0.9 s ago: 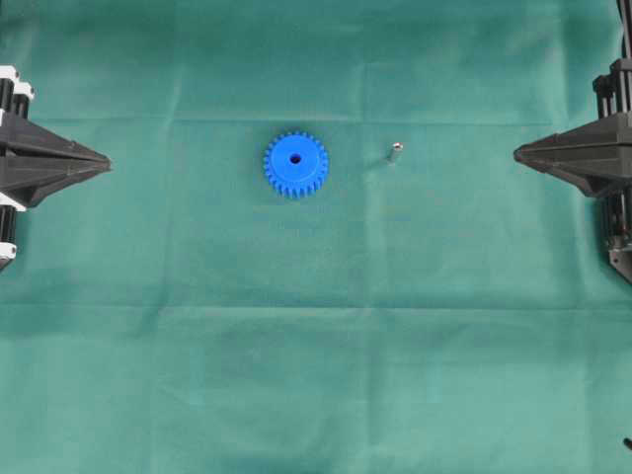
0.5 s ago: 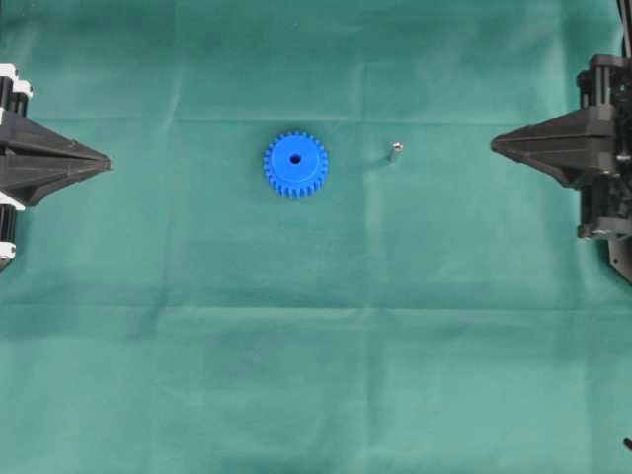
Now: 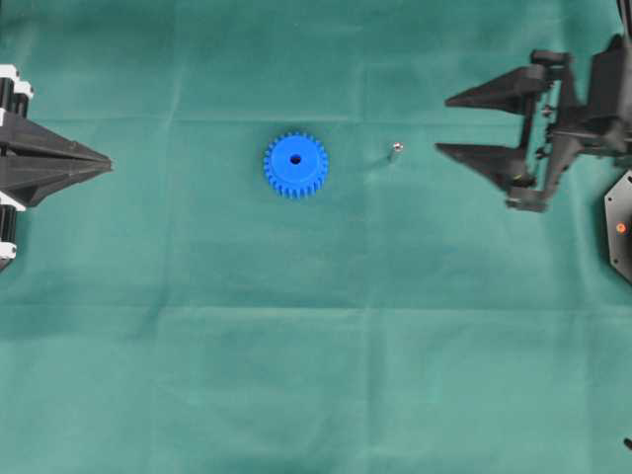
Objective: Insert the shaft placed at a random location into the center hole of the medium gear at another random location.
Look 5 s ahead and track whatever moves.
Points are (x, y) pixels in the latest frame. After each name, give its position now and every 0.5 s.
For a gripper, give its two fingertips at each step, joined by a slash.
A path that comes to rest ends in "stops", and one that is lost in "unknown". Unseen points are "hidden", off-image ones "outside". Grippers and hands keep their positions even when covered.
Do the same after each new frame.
small metal shaft: (396, 152) (396, 152) (396, 152) (396, 151) (396, 149) (399, 136) (396, 129) (372, 131) (337, 135) (302, 139) (293, 139)
robot's right gripper: (429, 151)/(440, 93) (398, 158)/(411, 104) (383, 158)/(397, 109) (386, 149)/(393, 121) (387, 142)/(389, 134) (390, 125)/(392, 117) (391, 123)/(393, 114) (353, 124)/(355, 115) (294, 131)/(296, 122) (279, 133)/(281, 124) (280, 143)/(282, 134)

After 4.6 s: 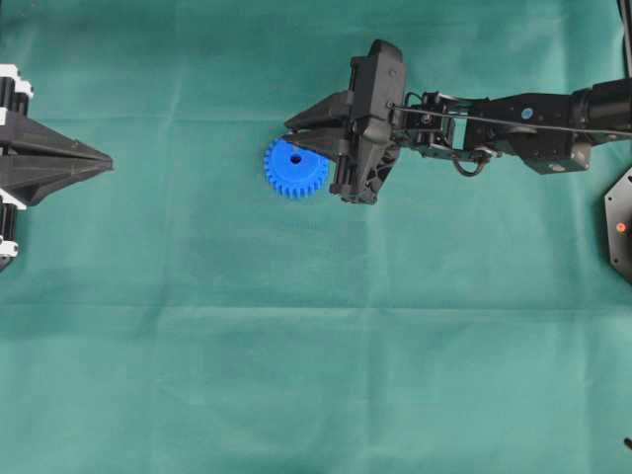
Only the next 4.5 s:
small metal shaft: (294, 139) (293, 138) (292, 137) (292, 145) (293, 153) (294, 157) stops
robot's right gripper: (280, 136)/(282, 126) (279, 143)/(281, 134) (277, 137)/(279, 128) (276, 138)/(277, 129) (277, 150)/(279, 141) (281, 156)/(282, 148) (281, 157)/(283, 149) (278, 180)/(286, 128) (276, 168)/(285, 117) (292, 161)/(301, 107)

